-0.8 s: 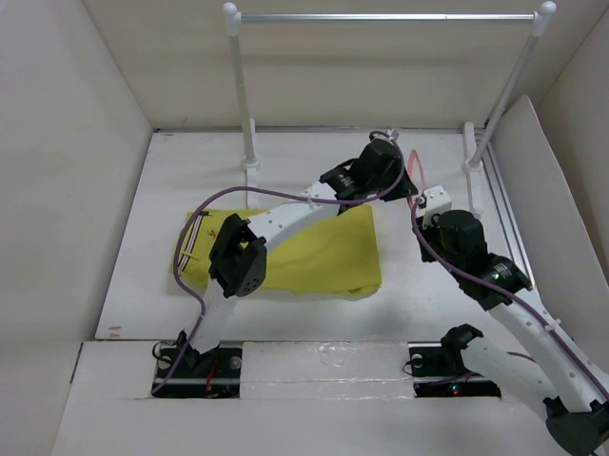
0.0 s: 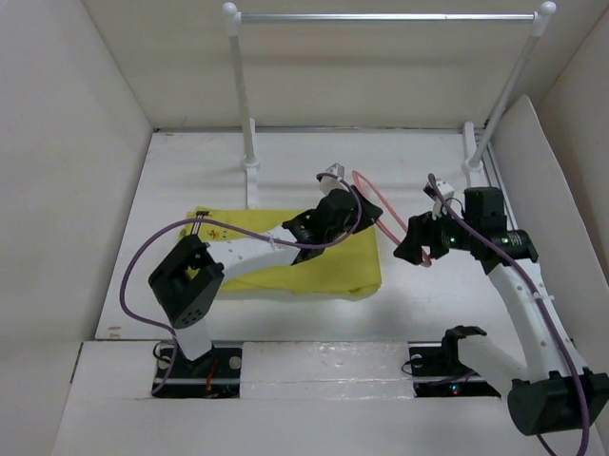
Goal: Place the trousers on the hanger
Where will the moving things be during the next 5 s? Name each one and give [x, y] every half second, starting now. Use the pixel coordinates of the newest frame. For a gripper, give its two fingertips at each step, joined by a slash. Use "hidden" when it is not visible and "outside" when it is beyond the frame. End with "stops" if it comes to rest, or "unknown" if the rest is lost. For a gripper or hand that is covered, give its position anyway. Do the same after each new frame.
yellow trousers: [282, 251] [282, 251] [282, 251] [282, 251] [281, 253] [321, 247] [346, 245] [348, 244] [351, 236] [362, 209] [362, 216]
pink hanger: [388, 217] [384, 248] [380, 252] [378, 254] [373, 249] [355, 249] [334, 252] [339, 240] [353, 209] [358, 174] [362, 179]
robot's left gripper: [376, 214]/[381, 211] [374, 240]/[377, 239] [368, 243]/[371, 242] [365, 250]/[368, 249] [360, 245]/[363, 244] [343, 249]/[346, 248] [321, 251]/[323, 250] [335, 240]/[338, 240] [353, 208]/[356, 208] [360, 148]/[364, 148] [365, 164]/[369, 164]
robot's right gripper: [394, 251]/[414, 241] [392, 244]/[404, 233] [396, 246]/[405, 245] [373, 240]/[380, 239] [363, 247]/[364, 247] [395, 229]/[395, 229] [432, 229]/[432, 229] [428, 234]/[429, 234] [394, 207]/[411, 199] [353, 224]/[365, 208] [334, 225]/[343, 213]

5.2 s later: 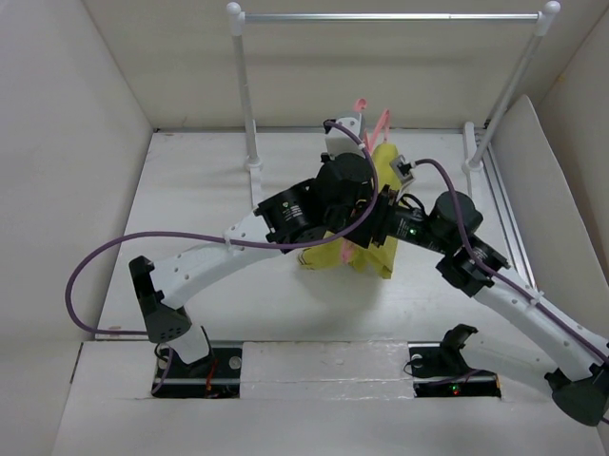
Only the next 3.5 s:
yellow trousers: [363, 219] [373, 185] [436, 142] [457, 139] [459, 133] stops
pink hanger: [364, 181] [377, 150] [450, 89] [472, 76] [484, 74] stops
robot's left gripper: [365, 165]/[369, 165] [350, 143]/[381, 142] [297, 123]/[345, 117] [299, 200]/[340, 198] [299, 201]/[340, 198] [296, 202]/[337, 197] [297, 185]/[339, 180] [245, 206]/[280, 195]
robot's right gripper: [330, 223]/[334, 218] [337, 201]/[339, 202] [402, 128]/[403, 129] [436, 100]/[436, 103] [448, 99]/[447, 102] [465, 88]/[464, 97] [497, 89]/[512, 96] [407, 213]/[432, 202]

